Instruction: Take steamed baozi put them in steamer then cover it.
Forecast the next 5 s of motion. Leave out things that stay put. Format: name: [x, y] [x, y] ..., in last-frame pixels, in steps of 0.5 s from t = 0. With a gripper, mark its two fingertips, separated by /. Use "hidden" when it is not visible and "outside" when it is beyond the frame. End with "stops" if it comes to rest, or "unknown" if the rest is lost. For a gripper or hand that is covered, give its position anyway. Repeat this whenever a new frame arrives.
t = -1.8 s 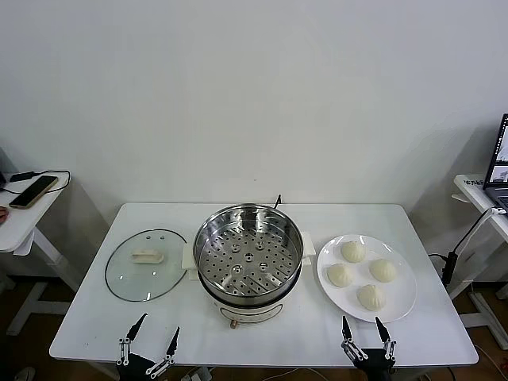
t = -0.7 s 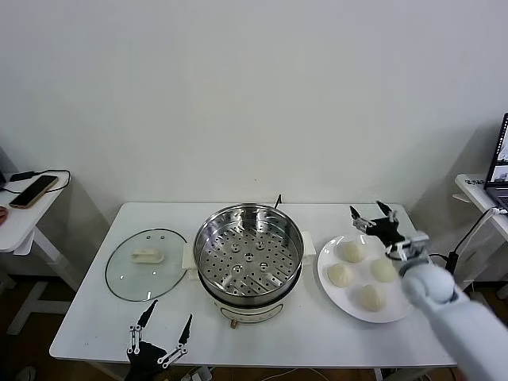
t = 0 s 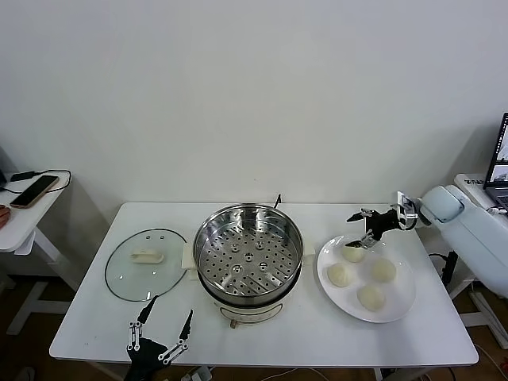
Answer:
white baozi: [353, 251] [353, 251] [353, 251] [354, 243] [329, 216] [283, 201] [256, 224] [249, 233] stops
robot's right gripper: [354, 228]/[356, 253] [357, 236]/[364, 260] [353, 239]/[360, 261] [354, 231]/[362, 249] [316, 190]/[333, 206] [263, 203]/[286, 211] [243, 224]/[266, 229] [238, 230]/[265, 236] [252, 207]/[280, 220] [322, 205]/[339, 230] [342, 241]/[353, 267]

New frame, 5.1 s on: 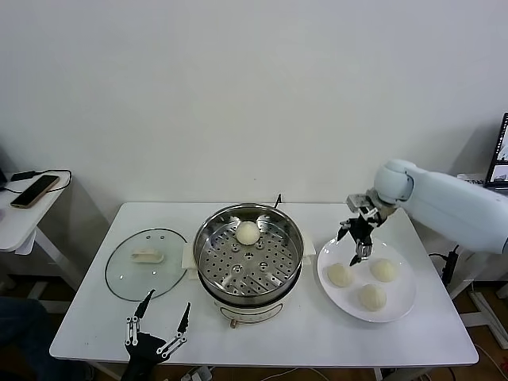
white baozi: [341, 275] [341, 275] [339, 263] [337, 244] [320, 226] [271, 234] [236, 243] [223, 255] stops
robot's right gripper: [342, 246]/[353, 271] [338, 260]/[348, 285] [338, 264]/[347, 285] [341, 242]/[350, 261] [309, 205]/[320, 225] [256, 223]/[266, 242] [227, 241]/[235, 260] [219, 247]/[228, 271] [238, 226]/[250, 253] [331, 220]/[346, 247] [371, 260]/[386, 288]

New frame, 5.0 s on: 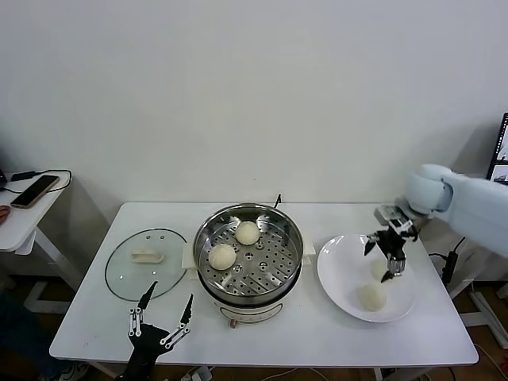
white baozi: [371, 297] [371, 297] [371, 297] [352, 255] [303, 229] [268, 253] [254, 275] [251, 281] stops
robot's right gripper: [371, 260]/[386, 288] [369, 280]/[383, 307] [368, 284]/[379, 307] [350, 244]/[364, 265] [283, 220]/[306, 233] [251, 257]/[278, 259] [242, 282]/[269, 278] [235, 286]/[269, 280] [250, 241]/[283, 248] [341, 208]/[360, 233] [387, 236]/[397, 262]

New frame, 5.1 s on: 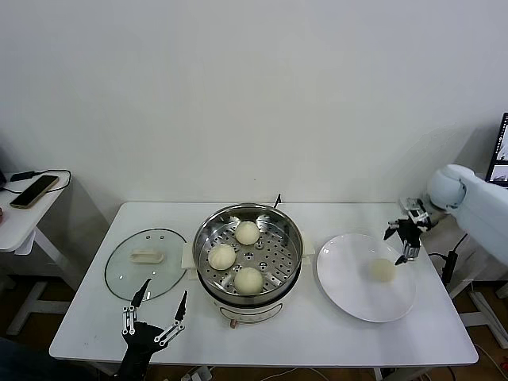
white baozi: [383, 270] [383, 270] [379, 264] [355, 237] [322, 217] [285, 235] [277, 246] [278, 249] [278, 252] stops
robot's left gripper: [148, 279]/[186, 291] [147, 280]/[185, 292] [148, 280]/[186, 292] [152, 277]/[189, 290] [155, 276]/[193, 289] [154, 275]/[191, 287] [150, 274]/[188, 287] [150, 274]/[188, 286] [150, 273]/[188, 285] [143, 257]/[182, 269] [133, 240]/[170, 253]
robot's right gripper: [390, 242]/[399, 267] [386, 255]/[393, 280] [385, 260]/[390, 280] [374, 231]/[382, 251] [316, 210]/[327, 231] [282, 228]/[294, 248] [276, 239]/[288, 258] [275, 240]/[291, 264] [266, 231]/[281, 257] [244, 149]/[240, 182] [333, 109]/[300, 125]

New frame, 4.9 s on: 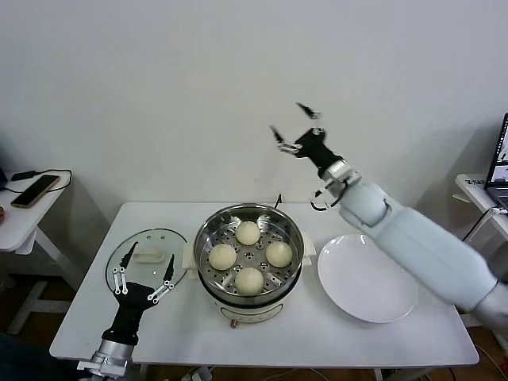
glass lid with cream handle: [147, 265] [147, 265] [147, 265] [147, 265] [147, 265] [147, 265] [146, 265] [137, 259] [126, 237] [167, 214] [226, 230]
robot's left gripper: [135, 242]/[174, 255] [126, 246]/[150, 263] [132, 253]/[141, 269] [137, 243]/[141, 259] [140, 236]/[143, 253] [143, 230]/[146, 246] [146, 235]/[147, 242] [140, 235]/[141, 238] [114, 207]/[116, 210] [155, 178]/[158, 181] [217, 192]/[218, 196]
robot's right gripper: [312, 103]/[282, 124] [392, 166]/[358, 167] [418, 226]/[384, 221] [427, 248]/[393, 242] [429, 255]/[394, 248] [429, 256]/[395, 250] [427, 255]/[393, 248] [426, 254]/[392, 248] [422, 249]/[388, 243] [417, 249]/[383, 244] [411, 251]/[379, 246]

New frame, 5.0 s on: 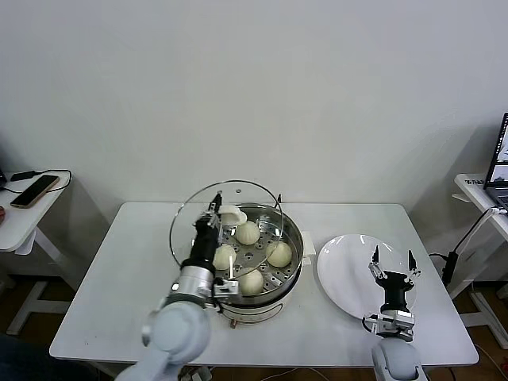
glass lid with cream handle: [226, 230] [244, 241] [247, 245] [248, 248] stops
robot's left gripper: [217, 192]/[218, 196] [238, 204]/[239, 208] [244, 208]/[245, 212] [247, 211]/[247, 214] [248, 212]/[248, 216] [248, 215]/[249, 218] [247, 211]/[247, 222] [243, 213]/[247, 236] [221, 204]/[236, 230] [163, 186]/[194, 204] [133, 208]/[166, 216]
robot's right gripper: [411, 251]/[379, 246] [411, 252]/[379, 247] [412, 251]/[379, 246] [412, 251]/[379, 246] [411, 249]/[379, 244] [411, 248]/[379, 243] [412, 247]/[379, 243] [412, 244]/[379, 239] [412, 244]/[379, 239] [397, 246]/[365, 244] [388, 252]/[357, 252]

